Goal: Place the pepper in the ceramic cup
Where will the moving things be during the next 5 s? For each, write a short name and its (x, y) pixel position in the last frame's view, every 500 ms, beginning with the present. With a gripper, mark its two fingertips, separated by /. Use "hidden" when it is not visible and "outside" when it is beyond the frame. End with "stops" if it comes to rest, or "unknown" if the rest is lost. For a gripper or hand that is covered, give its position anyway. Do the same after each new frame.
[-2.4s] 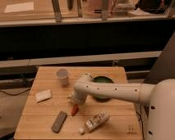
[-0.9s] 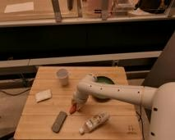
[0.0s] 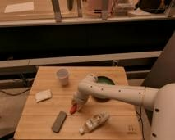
red pepper: (74, 109) (74, 106) (75, 104) (76, 97) (74, 91) (72, 85) (69, 82) (67, 79) (65, 77) (64, 75) (63, 74)
robot's right gripper: (74, 109)/(73, 108) (74, 109)/(73, 108) (75, 105)/(74, 104) (76, 98)/(75, 97) (74, 92)/(73, 91) (72, 87)/(72, 86) (69, 83)/(68, 82) (67, 80)/(66, 80) (66, 78)/(65, 77) (65, 77)/(64, 76) (64, 76)/(63, 75)

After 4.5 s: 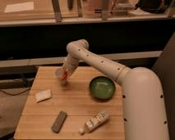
red pepper: (64, 75) (63, 74) (63, 73) (62, 72) (62, 71) (62, 70) (61, 70) (61, 69) stops
robot's right gripper: (65, 77)/(64, 76) (64, 76)/(63, 75) (63, 75)/(63, 74) (63, 73)/(62, 73) (63, 73)/(62, 72) (62, 72)/(62, 71) (62, 71)/(61, 70) (63, 72)/(59, 69) (64, 74)/(57, 67) (67, 76)/(54, 65) (66, 76)/(54, 65)

